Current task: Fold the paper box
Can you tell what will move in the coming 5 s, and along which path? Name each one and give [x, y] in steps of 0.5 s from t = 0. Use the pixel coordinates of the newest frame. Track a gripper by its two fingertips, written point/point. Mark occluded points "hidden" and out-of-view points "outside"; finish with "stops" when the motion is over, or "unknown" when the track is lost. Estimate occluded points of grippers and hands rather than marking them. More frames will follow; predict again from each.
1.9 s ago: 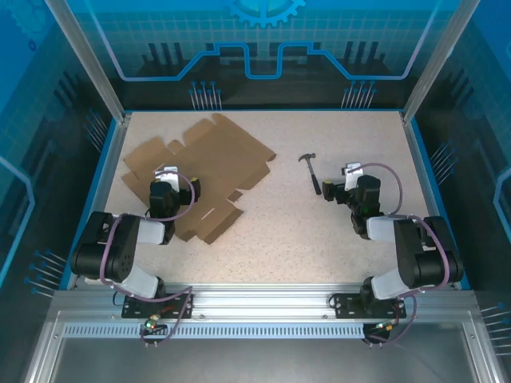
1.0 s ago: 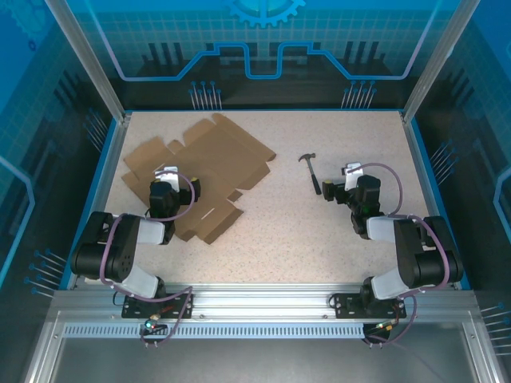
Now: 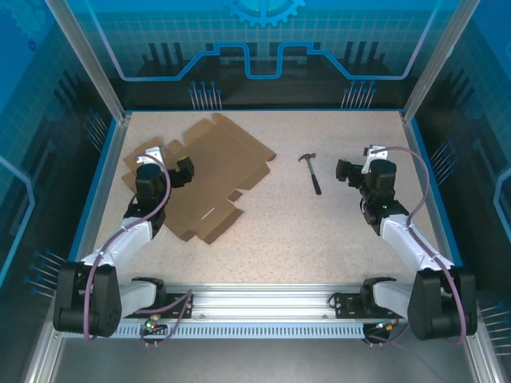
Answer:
brown cardboard box: [200, 174] [200, 174] [200, 174] [198, 174] [200, 172] [216, 166] [232, 160] [242, 157] [241, 157] [240, 161] [254, 124]
robot's left gripper: [158, 166]/[184, 159] [189, 176]/[212, 171] [188, 181]/[212, 175] [188, 181]/[211, 176] [188, 181]/[211, 176] [190, 177]/[212, 174] [251, 189]/[269, 205] [281, 192]/[296, 209] [275, 195]/[280, 200] [270, 179]/[270, 179] [249, 133]/[250, 133]
robot's right gripper: [345, 161]/[374, 165] [268, 172]/[287, 170] [259, 176]/[273, 177] [261, 174]/[271, 177] [258, 165]/[263, 168] [267, 157]/[267, 157] [305, 131]/[305, 131] [305, 136]/[305, 137] [305, 138]/[305, 138] [301, 129]/[312, 132] [295, 128]/[313, 124]

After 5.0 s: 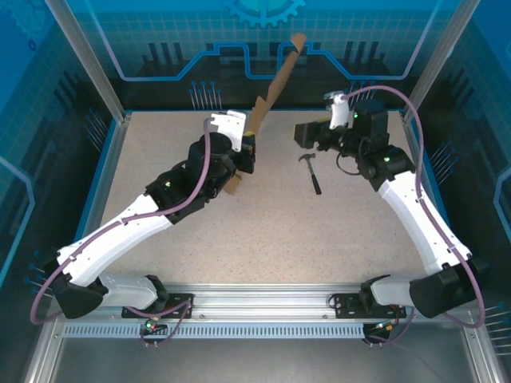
brown cardboard box: [254, 124] [232, 103] [219, 97] [211, 106] [210, 121] [221, 139] [232, 157] stops
robot's left gripper: [250, 133]/[250, 133] [232, 101]/[233, 101] [229, 105]/[229, 104] [222, 105]/[223, 105] [217, 108]/[228, 104] [217, 99]/[251, 118] [224, 94]/[246, 127] [242, 102]/[251, 126] [250, 114]/[250, 115] [222, 112]/[223, 113] [221, 110]/[222, 111]
robot's right gripper: [295, 128]/[314, 124] [259, 188]/[276, 165] [241, 189]/[259, 164] [248, 170]/[255, 164] [274, 163]/[275, 162] [294, 153]/[295, 153] [299, 152]/[299, 152] [298, 156]/[298, 155] [298, 153]/[299, 151] [302, 142]/[310, 130] [301, 138]/[304, 133]

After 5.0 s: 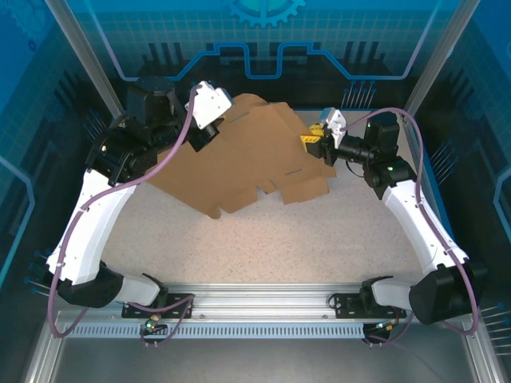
brown cardboard box: [234, 155] [234, 155] [237, 153] [237, 154] [248, 136] [248, 137] [248, 137] [251, 142] [257, 159] [261, 174] [262, 185]
robot's left gripper: [221, 110]/[222, 111] [221, 110]/[222, 110] [221, 108]/[222, 108] [218, 104]/[224, 110] [193, 96]/[211, 115] [175, 100]/[193, 118] [194, 110]/[205, 123] [200, 115]/[202, 117] [199, 128]/[200, 128] [210, 167]/[210, 166] [201, 172]/[210, 168]
robot's right gripper: [301, 138]/[304, 133] [303, 135]/[306, 131] [308, 134]/[310, 130] [309, 135]/[309, 134] [312, 134]/[312, 134] [312, 135]/[312, 135] [313, 134]/[313, 133] [315, 129]/[315, 128] [323, 118]/[324, 118] [311, 144]/[312, 144] [304, 156]/[304, 155]

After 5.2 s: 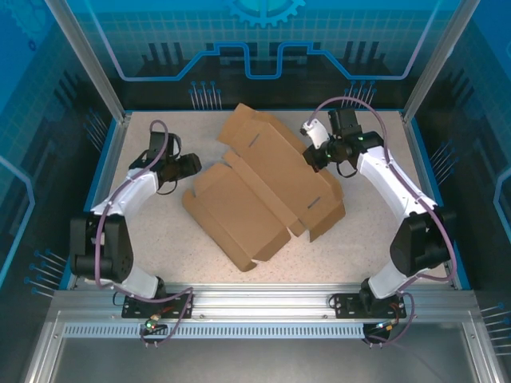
brown cardboard box: [263, 190] [266, 193] [269, 196] [271, 196] [273, 192] [269, 196] [266, 199] [262, 203] [259, 203] stops
robot's left gripper: [182, 170]/[196, 165] [199, 171]/[213, 166] [219, 181]/[232, 179] [239, 190]/[251, 189] [260, 193]/[271, 194] [266, 193]/[275, 194] [262, 197]/[270, 198] [262, 197]/[269, 197] [259, 196]/[266, 197] [257, 196]/[265, 196] [240, 193]/[252, 193]
robot's right gripper: [305, 156]/[306, 156] [297, 153]/[297, 152] [295, 152]/[295, 151] [297, 152]/[297, 151] [300, 153]/[300, 153] [298, 158]/[298, 157] [292, 164]/[293, 164] [288, 166]/[288, 166] [286, 165]/[287, 165] [285, 164]/[285, 163] [289, 166]/[290, 165]

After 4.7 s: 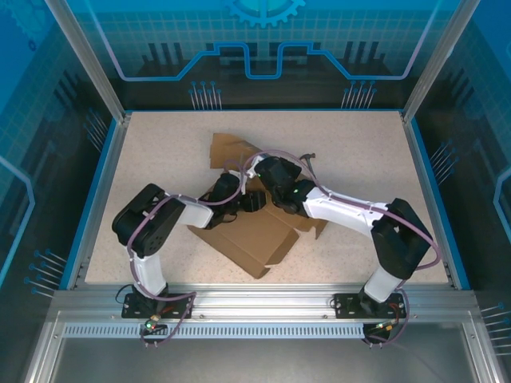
robot's left gripper: [255, 197]/[264, 197] [226, 183]/[240, 183] [216, 184]/[231, 182] [222, 182]/[235, 180] [228, 181]/[241, 180] [241, 188]/[253, 188] [243, 191]/[255, 191] [228, 166]/[242, 167] [228, 138]/[243, 139] [239, 145]/[250, 145] [249, 150]/[259, 150]

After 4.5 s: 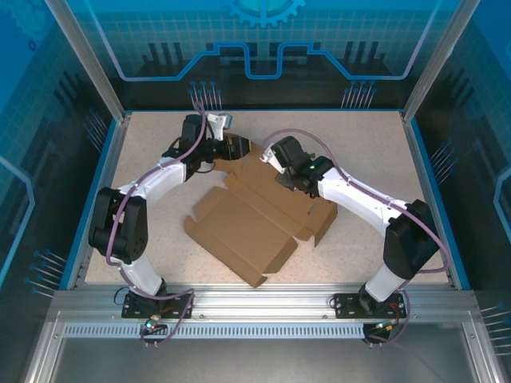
robot's left gripper: [238, 145]/[250, 145] [249, 150]/[259, 150] [230, 154]/[243, 154] [190, 153]/[205, 150] [179, 160]/[193, 155] [172, 153]/[186, 146] [193, 156]/[206, 150] [206, 160]/[218, 155] [215, 168]/[226, 164] [216, 171]/[228, 168] [217, 175]/[229, 173]
robot's right gripper: [290, 167]/[291, 167] [290, 166]/[290, 166] [290, 165]/[290, 164] [287, 167]/[287, 166] [283, 162]/[283, 162] stops

